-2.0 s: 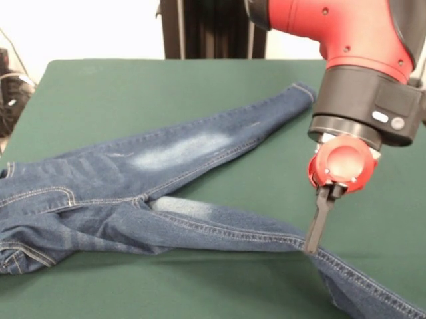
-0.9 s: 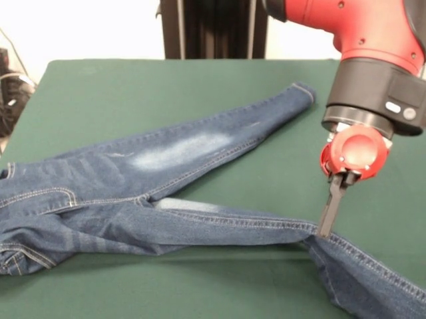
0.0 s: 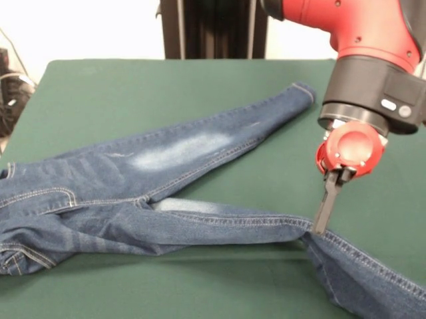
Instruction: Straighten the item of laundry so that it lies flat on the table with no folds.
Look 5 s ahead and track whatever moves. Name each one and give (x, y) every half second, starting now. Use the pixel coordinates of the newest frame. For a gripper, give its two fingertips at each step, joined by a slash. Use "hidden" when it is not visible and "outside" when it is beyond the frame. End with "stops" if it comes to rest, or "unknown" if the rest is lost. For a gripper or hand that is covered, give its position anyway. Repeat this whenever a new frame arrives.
blue jeans: (180, 205) (182, 205) (184, 205) (185, 205) (185, 205) (185, 205) (185, 205) (187, 205) (188, 204) stops
gripper: (315, 233)/(315, 233) (316, 227)/(316, 227) (324, 225)/(324, 225) (327, 223)/(327, 223) (329, 223)/(329, 223) (329, 223)/(329, 223) (327, 227)/(327, 227) (329, 222)/(329, 222) (327, 213)/(327, 213) (327, 204)/(327, 204) (327, 201)/(327, 201)

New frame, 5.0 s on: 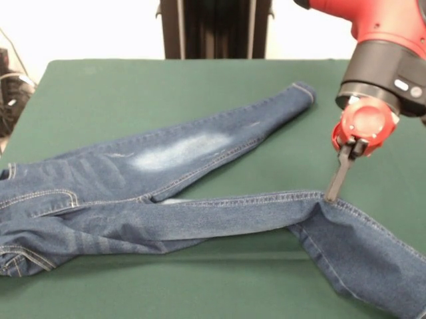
gripper: (327, 201)/(327, 201) (325, 200)/(325, 200) (326, 200)/(326, 200) (332, 200)/(332, 200) (340, 195)/(340, 195) (336, 199)/(336, 199) (333, 203)/(333, 203) (333, 201)/(333, 201) (336, 197)/(336, 197) (340, 191)/(340, 191) (338, 192)/(338, 192)

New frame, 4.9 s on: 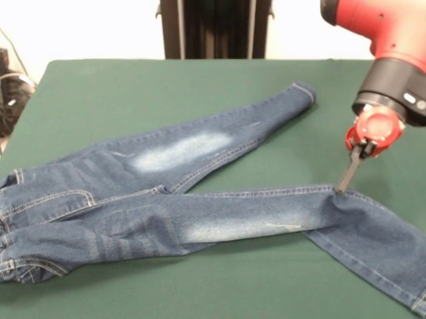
blue jeans: (192, 202) (192, 201) (191, 201) (191, 201) (191, 201) (190, 201) (189, 201) (188, 201) (188, 199) (187, 195) (186, 193)
gripper: (337, 192)/(337, 192) (336, 189)/(336, 189) (336, 187)/(336, 187) (341, 184)/(333, 188) (339, 192)/(331, 193) (318, 203)/(314, 201) (318, 204)/(318, 200) (319, 202)/(321, 196) (320, 196)/(323, 187) (324, 176)/(328, 165) (319, 147)/(324, 134)

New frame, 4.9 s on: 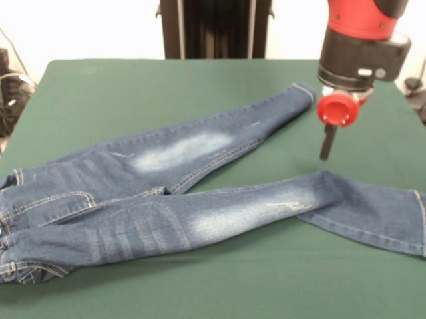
gripper: (320, 155)/(325, 142) (309, 133)/(314, 120) (270, 138)/(276, 124) (227, 166)/(236, 150) (199, 173)/(212, 150) (193, 185)/(210, 160) (222, 229)/(239, 201) (303, 283)/(313, 250) (366, 310)/(368, 275) (398, 286)/(397, 252) (384, 238)/(385, 207)

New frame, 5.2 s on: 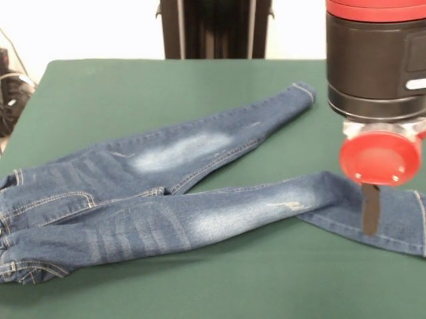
gripper: (380, 236)/(381, 205) (321, 214)/(327, 187) (295, 212)/(303, 187) (305, 229)/(314, 204) (324, 237)/(332, 212) (354, 241)/(360, 216) (354, 244)/(360, 219) (334, 242)/(341, 219) (320, 244)/(329, 222) (324, 248)/(333, 227) (333, 250)/(342, 229)

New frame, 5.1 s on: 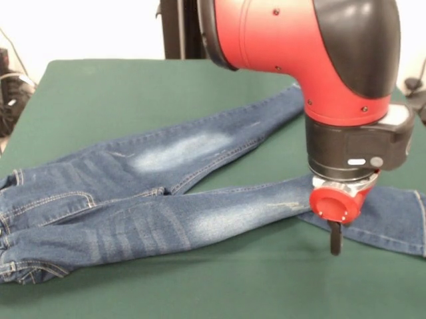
blue jeans: (186, 193) (186, 193) (186, 193) (186, 193) (186, 193) (186, 193) (186, 193) (186, 193) (186, 194) (186, 200) (186, 204)
gripper: (333, 251)/(342, 230) (334, 253)/(343, 233) (332, 252)/(341, 233) (333, 247)/(342, 229) (332, 244)/(341, 226) (337, 235)/(338, 233) (338, 234)/(338, 234) (340, 232)/(340, 232) (332, 231)/(332, 231) (321, 249)/(321, 249) (313, 282)/(313, 282)

